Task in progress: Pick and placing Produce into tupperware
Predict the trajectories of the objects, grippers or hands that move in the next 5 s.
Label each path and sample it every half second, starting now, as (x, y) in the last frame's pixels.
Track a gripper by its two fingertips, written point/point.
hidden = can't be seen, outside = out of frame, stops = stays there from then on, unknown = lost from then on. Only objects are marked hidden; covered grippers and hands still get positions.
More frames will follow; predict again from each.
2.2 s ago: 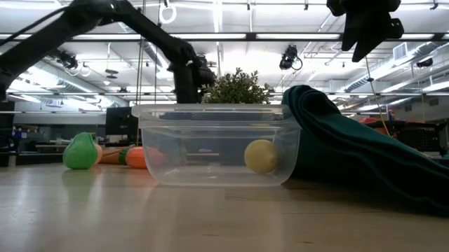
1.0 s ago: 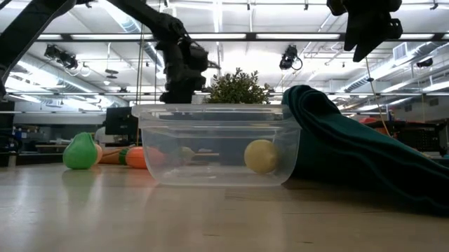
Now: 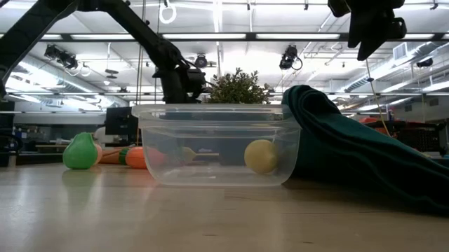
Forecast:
yellow lemon: (184, 155) (184, 155) (184, 155) (183, 154) (184, 130) (190, 93) (202, 61) (210, 37) (221, 65) (227, 137) (217, 157)
robot's left gripper: (181, 147)/(191, 145) (179, 159)/(188, 157) (183, 160)/(190, 159) (181, 160)/(187, 159) (187, 135)/(193, 133) (189, 99)/(196, 95) (201, 70)/(207, 62) (209, 50)/(217, 38) (215, 36)/(221, 18) (243, 29)/(246, 21) (242, 56)/(248, 46)
robot's right gripper: (350, 50)/(357, 60) (349, 49)/(356, 60) (349, 49)/(356, 60) (349, 49)/(357, 60) (349, 50)/(356, 60) (349, 50)/(356, 60) (352, 52)/(358, 61) (357, 47)/(360, 57) (360, 45)/(363, 56) (357, 45)/(362, 55) (362, 49)/(367, 58)

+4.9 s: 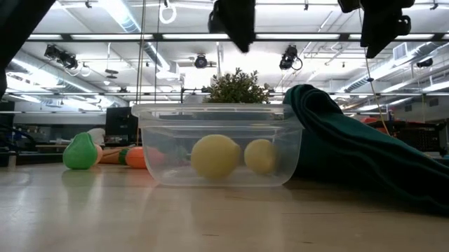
robot's left gripper: (243, 52)/(247, 44) (244, 61)/(257, 48) (277, 49)/(291, 35) (285, 48)/(296, 37) outside outside outside outside (216, 1)/(216, 1) (163, 34)/(163, 34) (97, 81)/(98, 81)
robot's right gripper: (362, 49)/(367, 58) (358, 51)/(361, 59) (359, 51)/(360, 59) (385, 9)/(385, 23) outside/(393, 7) outside/(391, 10) outside/(391, 12) (382, 1)/(385, 16) (369, 9)/(374, 22) (355, 15)/(362, 26) (342, 17)/(350, 28)

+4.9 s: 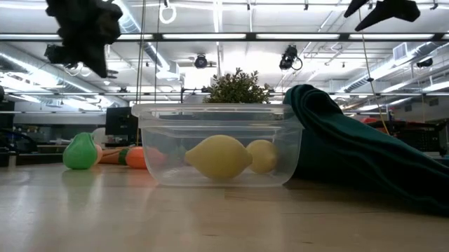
robot's left gripper: (105, 77)/(106, 77) (83, 104)/(85, 104) (90, 120)/(97, 120) (79, 131)/(100, 133) (78, 143)/(102, 147) (79, 147)/(101, 152) (78, 147)/(101, 152) (56, 157)/(78, 164) (65, 162)/(87, 168) (74, 163)/(95, 168) (82, 162)/(98, 166)
robot's right gripper: (346, 18)/(354, 29) (335, 15)/(342, 27) stops

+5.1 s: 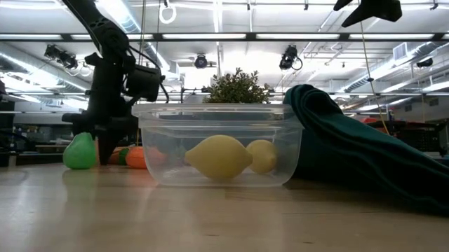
pink-orange peach: (91, 153) (104, 135) (139, 109) (170, 70) (181, 52) (195, 44) (216, 64) (207, 102) (202, 117) stops
robot's left gripper: (86, 161)/(102, 164) (96, 146)/(114, 145) (138, 124)/(155, 110) (173, 90)/(185, 65) (192, 60)/(199, 28) (204, 66)/(208, 32) (226, 82)/(227, 55) (222, 122)/(220, 107) (208, 136)/(203, 124) stops

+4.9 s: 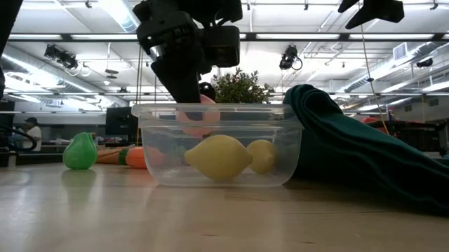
pink-orange peach: (199, 115) (200, 128) (200, 142) (195, 153) stops
robot's left gripper: (207, 135)/(199, 124) (209, 134)/(202, 122) (212, 134)/(205, 123) (215, 118)/(211, 107) (176, 99)/(172, 88) (109, 120)/(109, 115) (79, 126)/(91, 126) (76, 146)/(92, 146) (76, 151)/(93, 150) (71, 164)/(83, 166) (80, 166)/(91, 167)
robot's right gripper: (339, 14)/(345, 27) (339, 14)/(345, 27) (339, 14)/(345, 27) (339, 14)/(345, 27) (340, 14)/(345, 27) (339, 14)/(345, 27) (336, 15)/(342, 28) (328, 18)/(335, 31) stops

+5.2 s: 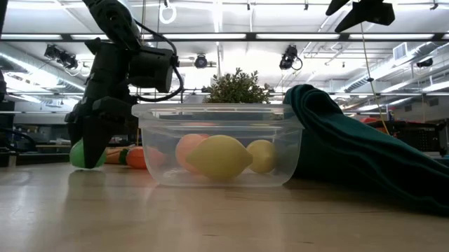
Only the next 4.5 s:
green pear: (88, 151) (91, 143) (156, 85) (192, 53) (213, 100) (235, 98) (237, 97) (227, 116) (234, 126) (224, 138)
robot's left gripper: (81, 166)/(91, 167) (84, 160)/(93, 158) (152, 108)/(162, 97) (193, 77)/(203, 57) (211, 125)/(222, 106) (240, 122)/(252, 102) (240, 122)/(249, 104) (230, 139)/(236, 126) (234, 148)/(237, 138) (222, 164)/(222, 158)

